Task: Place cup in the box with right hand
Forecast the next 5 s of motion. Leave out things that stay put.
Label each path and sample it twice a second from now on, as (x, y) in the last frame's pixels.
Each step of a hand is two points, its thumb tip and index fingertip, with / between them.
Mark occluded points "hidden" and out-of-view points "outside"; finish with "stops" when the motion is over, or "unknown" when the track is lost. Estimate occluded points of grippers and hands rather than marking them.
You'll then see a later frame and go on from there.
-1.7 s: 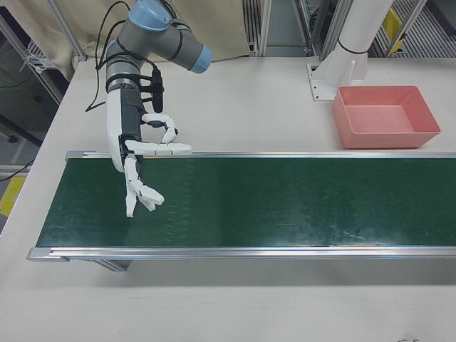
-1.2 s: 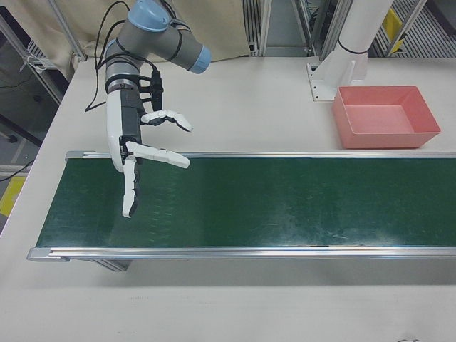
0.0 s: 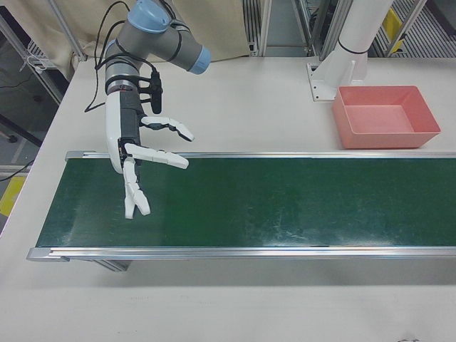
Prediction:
five-fingered robot hand: (193, 140)/(188, 165) (194, 141)/(190, 166) (195, 143)/(191, 166) (197, 143)/(194, 168) (210, 136)/(209, 182) (223, 128)/(223, 196) (235, 132)/(231, 208) (234, 135)/(226, 210) (232, 139)/(220, 211) (232, 141)/(217, 212) (236, 143)/(221, 213)

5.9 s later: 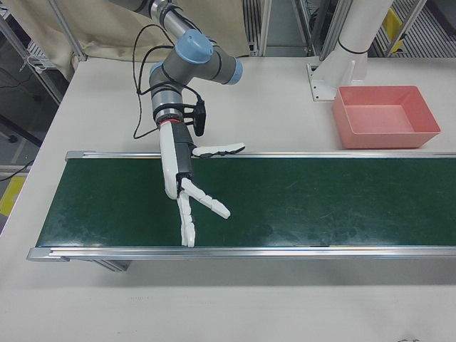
blue plastic cup: hidden hidden (455, 194) (453, 191) (449, 187) (436, 186) (423, 186) (408, 185) (392, 185) (375, 185) (359, 185)
five-fingered robot hand: (244, 147)/(229, 216) (245, 148)/(230, 214) (245, 149)/(232, 213) (245, 149)/(230, 214) (246, 147)/(226, 217) (245, 147)/(227, 216) (245, 147)/(229, 214) (252, 150)/(240, 212) (270, 155)/(263, 213) (279, 157)/(273, 212) (284, 159)/(279, 211)

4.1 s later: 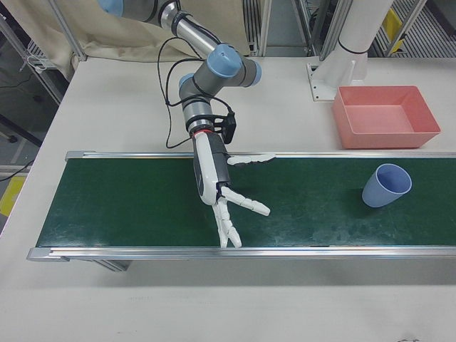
blue plastic cup: (387, 185) (370, 185) (354, 185) (337, 185) (320, 185) (303, 185) (287, 185) (283, 176) (294, 156) (305, 136) (348, 100)
five-fingered robot hand: (275, 156)/(269, 213) (281, 158)/(275, 212) (286, 160)/(281, 210) (289, 160)/(284, 211) (292, 159)/(286, 212) (294, 158)/(288, 214) (297, 158)/(292, 210) (303, 151)/(302, 200) (315, 134)/(318, 182) (326, 118)/(334, 163) (367, 81)/(384, 121)

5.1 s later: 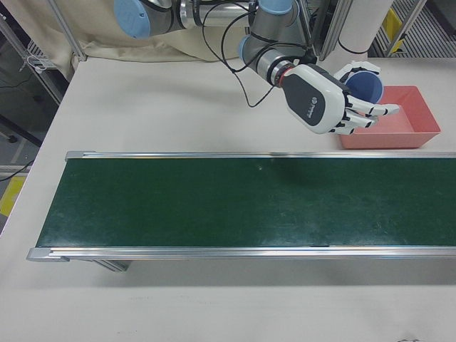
blue plastic cup: (361, 89) (370, 81) (379, 72) (374, 82) (371, 90) (372, 94) (384, 106) (397, 119) (403, 124) stops
five-fingered robot hand: (379, 71)/(399, 108) (388, 66)/(409, 95) (396, 61)/(420, 81) (391, 72)/(416, 91) (390, 78)/(417, 94) (392, 78)/(424, 89) (401, 61)/(437, 71) (410, 43)/(450, 51) (347, 75)/(359, 90) (249, 130)/(220, 156) (199, 159)/(149, 190)

